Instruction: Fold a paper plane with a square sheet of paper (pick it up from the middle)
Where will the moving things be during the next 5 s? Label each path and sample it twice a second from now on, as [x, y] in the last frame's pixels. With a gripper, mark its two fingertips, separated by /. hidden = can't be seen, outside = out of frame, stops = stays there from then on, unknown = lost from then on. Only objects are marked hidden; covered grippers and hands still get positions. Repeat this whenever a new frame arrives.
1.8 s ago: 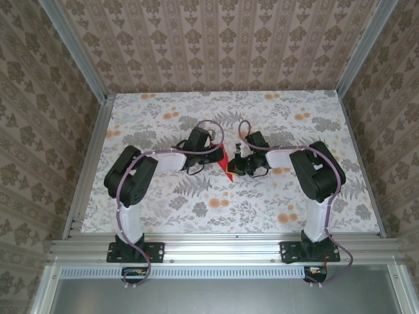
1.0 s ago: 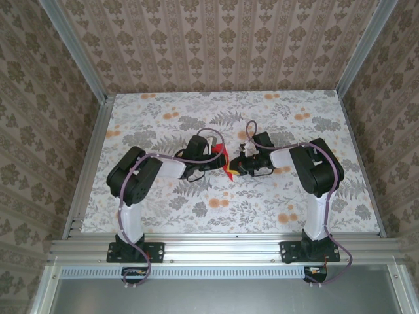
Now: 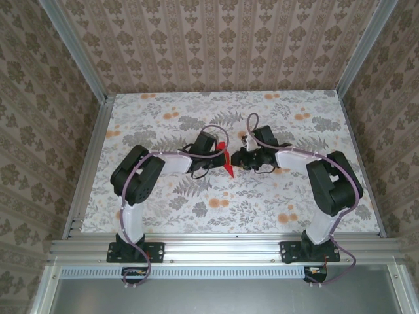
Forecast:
red paper plane: [224, 156] [224, 156] [224, 156] [224, 156] [223, 155] [226, 159] [229, 164] stops
robot's left gripper: [222, 160]/[223, 160] [221, 160]/[223, 160] [221, 160]/[223, 160] [218, 158]/[221, 158] [215, 154]/[217, 153] [205, 145]/[207, 144] [220, 160]/[223, 160] [224, 165]/[227, 165] [220, 161]/[223, 160] [212, 154]/[215, 153] [225, 159]/[227, 159]
robot's right gripper: [229, 164]/[231, 165] [226, 173]/[227, 173] [229, 173]/[230, 174] [231, 174]/[231, 175] [230, 175]/[231, 175] [231, 175]/[232, 176] [228, 170]/[229, 170] [230, 179]/[231, 179] stops

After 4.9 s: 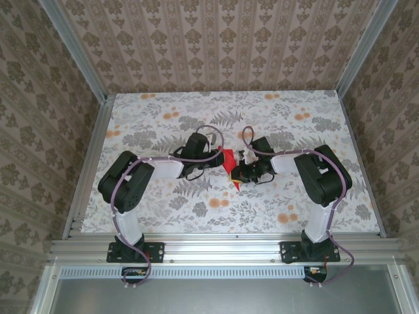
robot's left gripper: [221, 158]/[223, 158] [229, 157]/[231, 156] [225, 155]/[227, 155] [218, 151]/[220, 150] [204, 145]/[209, 144] [206, 155]/[222, 154] [221, 163]/[236, 164] [226, 165]/[231, 165] [225, 159]/[226, 159] [221, 166]/[222, 166] [221, 166]/[221, 166]
robot's right gripper: [230, 180]/[231, 181] [230, 180]/[231, 181] [230, 181]/[230, 181] [230, 181]/[230, 181] [230, 179]/[233, 180] [249, 153]/[258, 157] [263, 160]/[275, 168] [264, 158]/[276, 166] [259, 161]/[269, 167] [240, 171]/[247, 173] [225, 174]/[233, 174]

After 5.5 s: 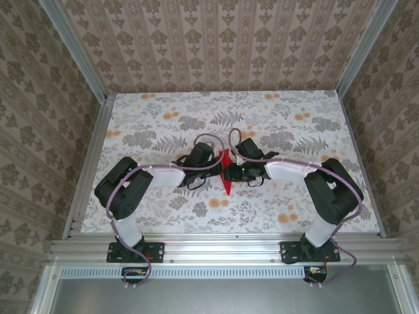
red paper plane: [227, 169] [227, 170] [227, 169] [233, 169] [233, 163] [234, 156] [234, 154] [238, 152] stops
robot's left gripper: [220, 166]/[220, 166] [220, 167]/[221, 167] [217, 167]/[220, 167] [190, 157]/[202, 153] [186, 165]/[198, 160] [175, 167]/[189, 162] [156, 169]/[174, 161] [141, 163]/[163, 154] [112, 159]/[136, 149] [111, 165]/[135, 159] [124, 153]/[146, 152]
robot's right gripper: [225, 177]/[234, 177] [226, 177]/[231, 177] [228, 178]/[229, 178] [235, 176]/[238, 176] [235, 176]/[237, 176] [235, 165]/[236, 165] [235, 159]/[238, 158] [236, 134]/[253, 134] [283, 135]/[308, 141] [295, 149]/[318, 156] [287, 142]/[310, 145]

